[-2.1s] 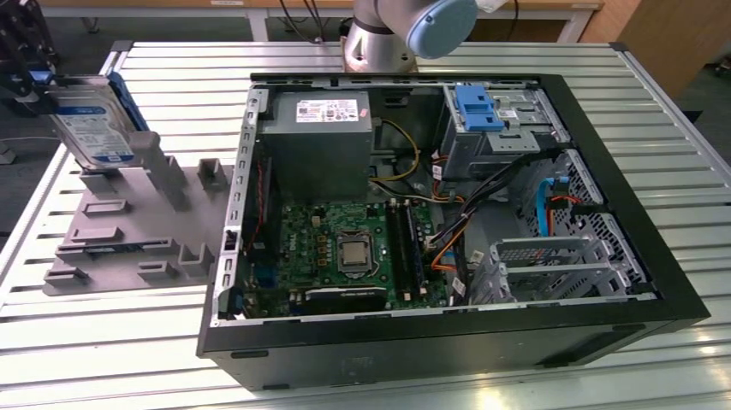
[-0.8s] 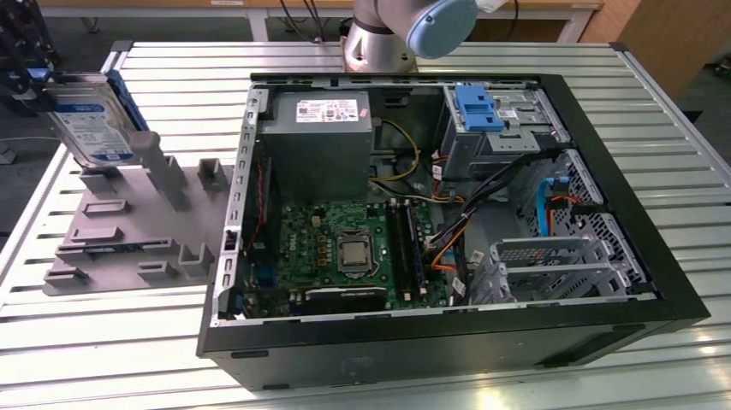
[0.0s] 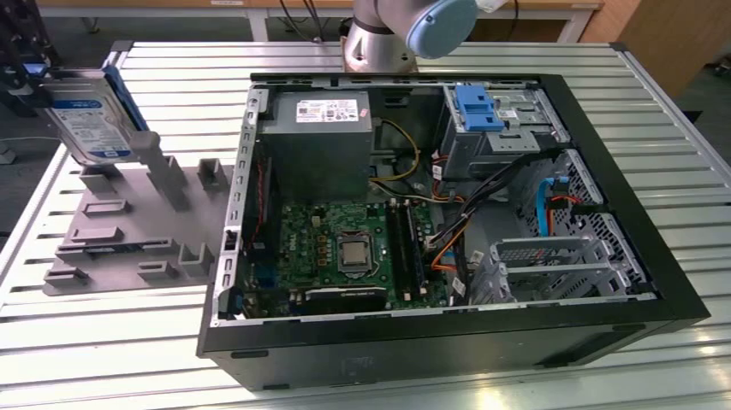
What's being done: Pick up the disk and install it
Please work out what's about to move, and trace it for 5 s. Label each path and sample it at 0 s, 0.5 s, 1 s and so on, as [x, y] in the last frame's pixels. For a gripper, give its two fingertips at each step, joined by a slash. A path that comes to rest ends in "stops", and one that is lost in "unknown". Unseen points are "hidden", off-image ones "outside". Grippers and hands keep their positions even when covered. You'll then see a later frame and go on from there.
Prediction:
hard disk in blue caddy: [95, 117] [94, 115] [92, 114] [91, 112] [90, 110] [89, 108] [87, 107] [86, 105] [85, 103] stops
black robot gripper: [45, 101]/[51, 83] [43, 99]/[50, 81] [41, 97]/[48, 78] [39, 94]/[47, 76] [37, 92]/[45, 74] [36, 90]/[44, 72] [34, 88]/[42, 70] [33, 87]/[41, 69] [31, 85]/[40, 67] stops

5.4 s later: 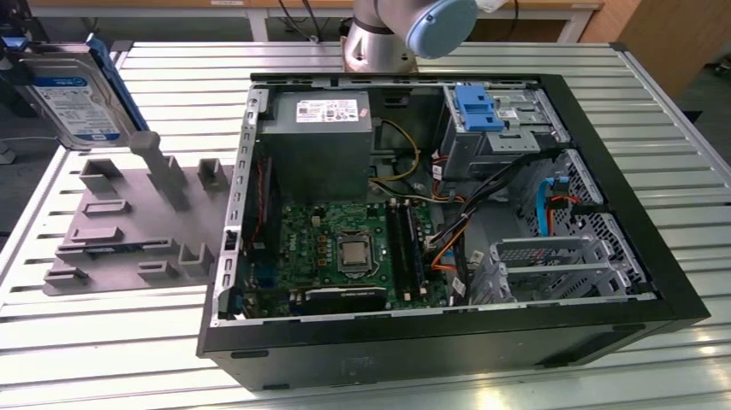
hard disk in blue caddy: [82, 97] [80, 96] [79, 93] [78, 91] [77, 89] [75, 87] [74, 85] [72, 82] [70, 78] [68, 75] [65, 71]
black robot gripper: [26, 79]/[34, 60] [24, 76]/[32, 57] [22, 73]/[30, 55] [20, 71]/[28, 52] [18, 68]/[26, 50] [17, 66]/[25, 48] [15, 64]/[23, 46] [12, 60]/[20, 42] [9, 56]/[17, 38] [6, 52]/[14, 34] [5, 50]/[13, 32]

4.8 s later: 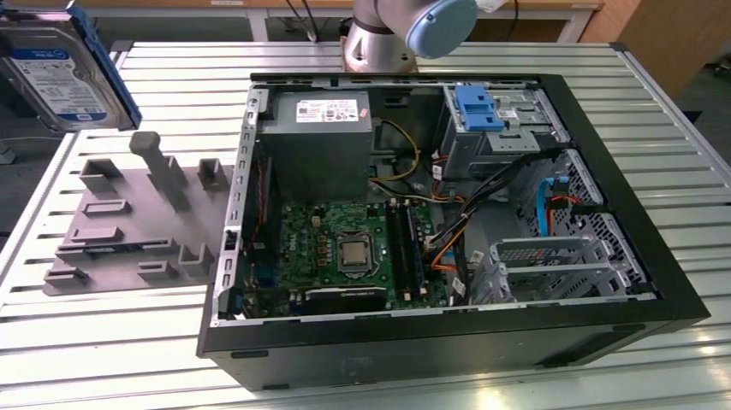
hard disk in blue caddy: [66, 73] [63, 68] [61, 64] [59, 60] [56, 56] [54, 54] [52, 51] [50, 47] [45, 39] [39, 29] [31, 14]

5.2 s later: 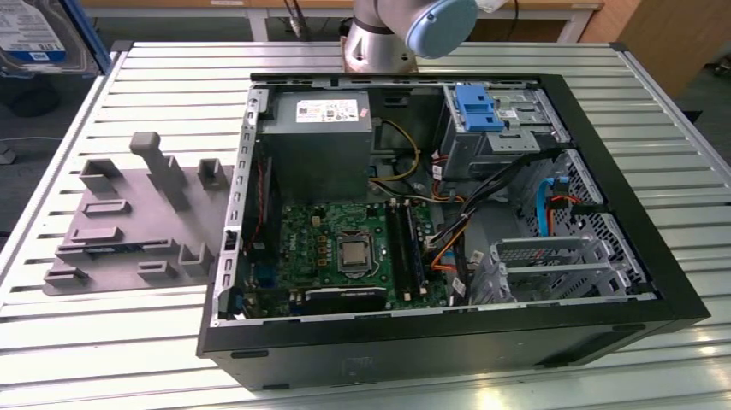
hard disk in blue caddy: [27, 8] [22, 1] [23, 0] [28, 0] [41, 0] [56, 0] [71, 0] [79, 1] [83, 2] [87, 4] [91, 5]

